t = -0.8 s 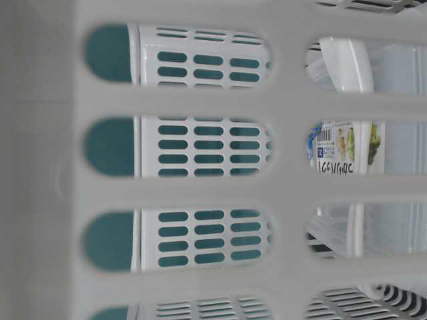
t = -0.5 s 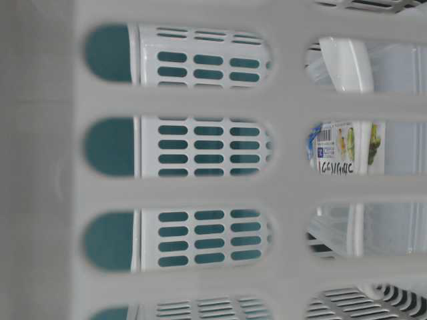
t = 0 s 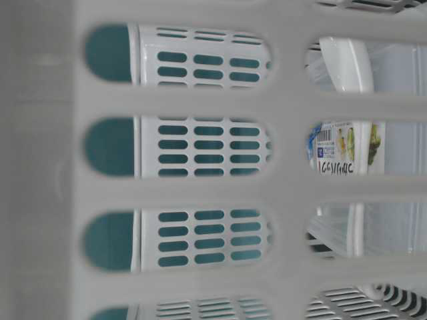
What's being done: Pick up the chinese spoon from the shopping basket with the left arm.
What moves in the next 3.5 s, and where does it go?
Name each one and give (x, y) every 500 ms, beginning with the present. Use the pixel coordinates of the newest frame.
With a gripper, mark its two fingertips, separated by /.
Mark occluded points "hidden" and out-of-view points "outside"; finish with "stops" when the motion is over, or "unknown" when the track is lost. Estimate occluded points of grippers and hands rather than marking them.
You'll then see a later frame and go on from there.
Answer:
white chinese spoon: (352, 150) (352, 150) (352, 150) (355, 149) (336, 152) (90, 153) (77, 152) (77, 152)
black robot gripper: outside (189, 171)/(182, 183) (305, 159)/(281, 160) (405, 156)/(376, 152) (355, 151)/(345, 148) (113, 153)/(106, 149) (101, 150)/(95, 145) (101, 149)/(95, 145)

